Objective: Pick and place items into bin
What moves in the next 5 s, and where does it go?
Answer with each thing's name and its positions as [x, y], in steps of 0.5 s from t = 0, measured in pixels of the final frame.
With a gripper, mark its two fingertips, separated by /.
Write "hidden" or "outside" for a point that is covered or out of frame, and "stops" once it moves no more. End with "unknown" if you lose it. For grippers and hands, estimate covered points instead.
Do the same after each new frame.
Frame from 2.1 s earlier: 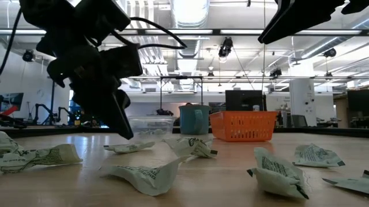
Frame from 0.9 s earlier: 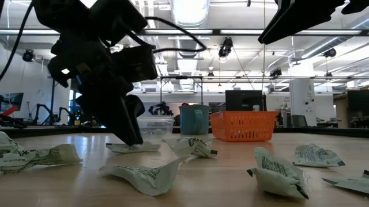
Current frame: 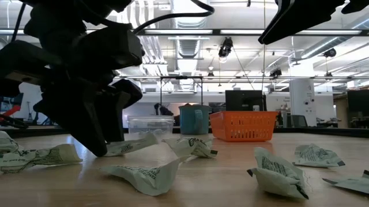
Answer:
flat crumpled paper packet: [130, 145] [133, 141] [138, 121] [153, 79] [156, 99] [157, 112] [157, 129] stops
robot's left gripper: [116, 150]/[102, 153] [112, 148]/[112, 148] [122, 125]/[121, 125] [141, 85]/[141, 85] [144, 102]/[144, 102] [145, 101]/[145, 104] [141, 84]/[139, 88] [119, 56]/[115, 58] [112, 54]/[109, 55] stops
robot's right gripper: [264, 42]/[260, 42] [264, 43]/[260, 42] [265, 45]/[261, 44] [265, 46]/[261, 45] [265, 46]/[261, 45] [264, 46]/[261, 45] [244, 31]/[239, 35] [223, 63]/[218, 64] [187, 101]/[189, 100] [184, 131]/[185, 127] [182, 132]/[185, 129]

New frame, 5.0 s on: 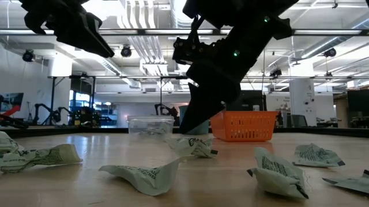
crumpled white paper packet: [194, 143] [194, 143] [194, 143] [194, 143] [194, 142] [193, 140] [189, 139] [197, 106] [229, 104] [239, 122] [240, 133]
robot's left gripper: [112, 54]/[109, 54] [113, 54]/[109, 54] [113, 54]/[109, 54] [113, 54]/[110, 54] [113, 54]/[109, 54] [112, 54]/[109, 55] [112, 54]/[109, 55] [112, 55]/[109, 55] [112, 55]/[109, 55] [112, 55]/[109, 55] [100, 73]/[93, 72]
robot's right gripper: [182, 132]/[185, 129] [184, 138]/[186, 135] [185, 140]/[187, 137] [184, 139]/[186, 137] [185, 143]/[186, 140] [186, 144]/[187, 142] [183, 139]/[183, 139] [193, 104]/[193, 104] [228, 97]/[228, 97] [234, 105]/[235, 104] [236, 84]/[238, 81]

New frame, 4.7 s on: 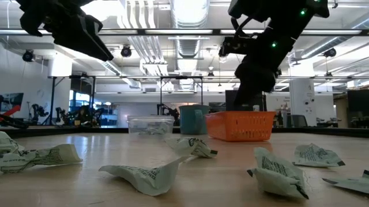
crumpled white paper packet: [5, 144] [5, 144] [5, 144] [5, 144] [5, 144] [5, 144] [6, 145] [8, 145] [70, 111] [129, 94] [152, 105]
robot's left gripper: [111, 58]/[108, 58] [86, 83]/[76, 82] [27, 114]/[3, 114] [22, 133]/outside [25, 134]/outside [24, 137]/outside [24, 145]/outside [17, 145]/[7, 147] [80, 111]/[80, 111] [143, 89]/[143, 89] [154, 99]/[154, 99]
robot's right gripper: [236, 105]/[237, 102] [244, 65]/[244, 65] [255, 54]/[252, 54] [253, 52]/[251, 53] [253, 52]/[251, 53] [253, 52]/[251, 53] [252, 52]/[251, 52] [253, 54]/[251, 54] [253, 54]/[251, 54] [253, 54]/[252, 55] [254, 57]/[253, 57]

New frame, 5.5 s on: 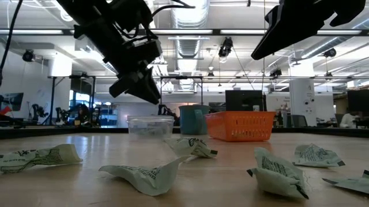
robot's left gripper: [157, 96]/[155, 100] [156, 84]/[154, 88] [154, 82]/[151, 86] stops
robot's right gripper: [255, 58]/[253, 58] [285, 64]/[280, 67] outside outside outside outside outside outside outside outside [361, 95]/[361, 95]

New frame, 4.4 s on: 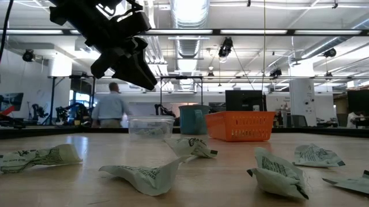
crumpled white paper packet: hidden hidden [289, 87] [257, 89] [243, 92] [242, 103] [242, 116] [242, 128] stops
robot's left gripper: [153, 82]/[151, 86] [154, 82]/[152, 85] [155, 81]/[153, 85] [155, 81]/[153, 85] [154, 82]/[152, 86] [154, 83]/[151, 87] [153, 84]/[150, 87] [132, 95]/[126, 97] [109, 78]/[96, 74] [47, 37]/[4, 20] [59, 89]/[17, 86]
robot's right gripper: outside outside [284, 79]/[284, 79] [245, 83]/[245, 83] [234, 85]/[234, 85] [232, 96]/[232, 96] [232, 97]/[233, 95] [235, 80]/[235, 78] [246, 52]/[244, 53] [247, 51]/[245, 52] [248, 51]/[246, 51]

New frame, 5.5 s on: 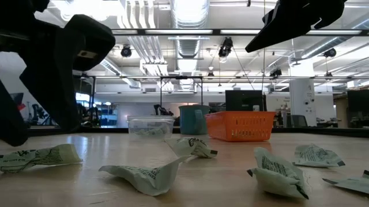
long crumpled paper packet: [39, 158] [39, 158] [39, 158] [39, 158] [51, 147] [94, 110] [133, 94] [147, 100] [151, 111] [151, 126] [151, 126]
robot's left gripper: [73, 123]/[36, 132] [80, 131]/[52, 140] [73, 142]/[45, 152] [72, 149]/[46, 160] [62, 155]/[60, 155] [105, 102]/[105, 102] [139, 91]/[139, 91] [153, 99]/[153, 99] [153, 100]/[153, 100] [151, 99]/[150, 102] [149, 91]/[146, 94]
robot's right gripper: [248, 51]/[247, 51] [248, 51]/[247, 51] [248, 51]/[247, 51] [248, 51]/[247, 51] [248, 51]/[247, 51] [248, 51]/[247, 51] [248, 51]/[247, 51] [249, 52]/[247, 53] [249, 53]/[247, 53] [257, 54]/[255, 55] [363, 70]/[352, 76]

